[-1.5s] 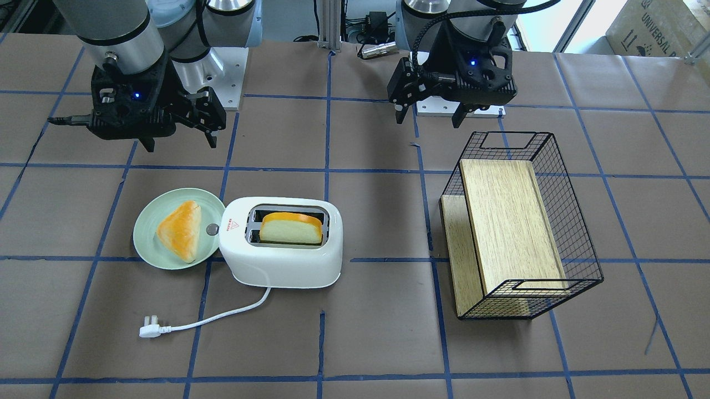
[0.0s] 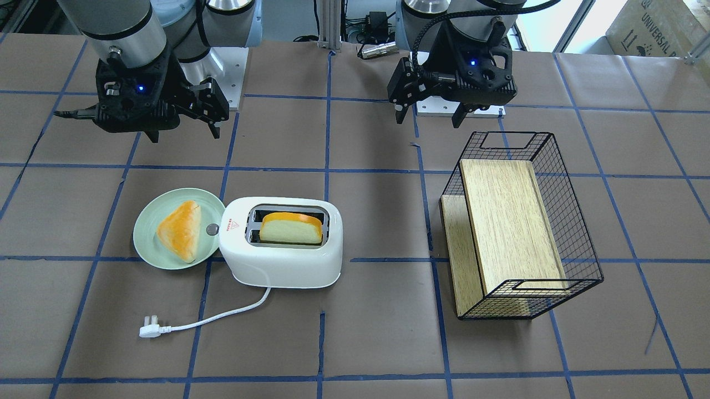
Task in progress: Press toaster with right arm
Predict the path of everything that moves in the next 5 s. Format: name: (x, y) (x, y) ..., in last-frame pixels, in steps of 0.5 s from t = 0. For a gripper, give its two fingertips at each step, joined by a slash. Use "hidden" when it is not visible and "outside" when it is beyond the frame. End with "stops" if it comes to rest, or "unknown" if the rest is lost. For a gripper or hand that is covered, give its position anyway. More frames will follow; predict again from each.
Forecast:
left gripper: (154, 142)/(216, 137) (161, 157)/(210, 151) (169, 173)/(206, 167) (182, 192)/(206, 187) (194, 211)/(205, 207) (200, 220)/(208, 217) (205, 227)/(212, 224) (207, 232)/(214, 230) (209, 237)/(215, 235) (210, 242)/(217, 240) (210, 245)/(217, 243)

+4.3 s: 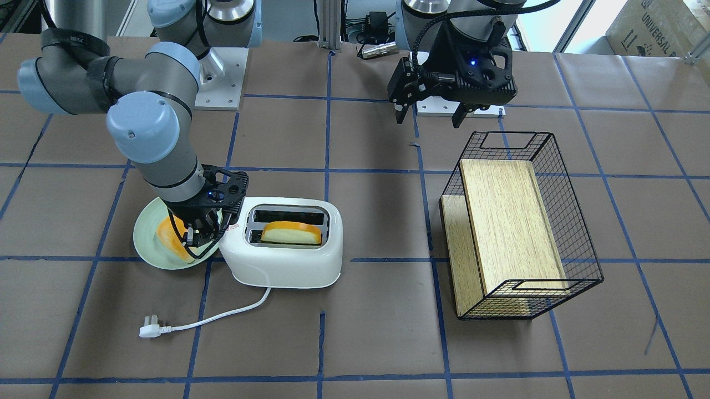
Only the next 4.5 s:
left gripper: (210, 241)/(216, 238) (210, 244)/(217, 242) (211, 248)/(217, 245) (211, 249)/(217, 247) (205, 241)/(212, 239) (189, 221)/(196, 217) (179, 199)/(188, 196) (169, 178)/(179, 175) (158, 170)/(183, 171) (152, 167)/(188, 171)

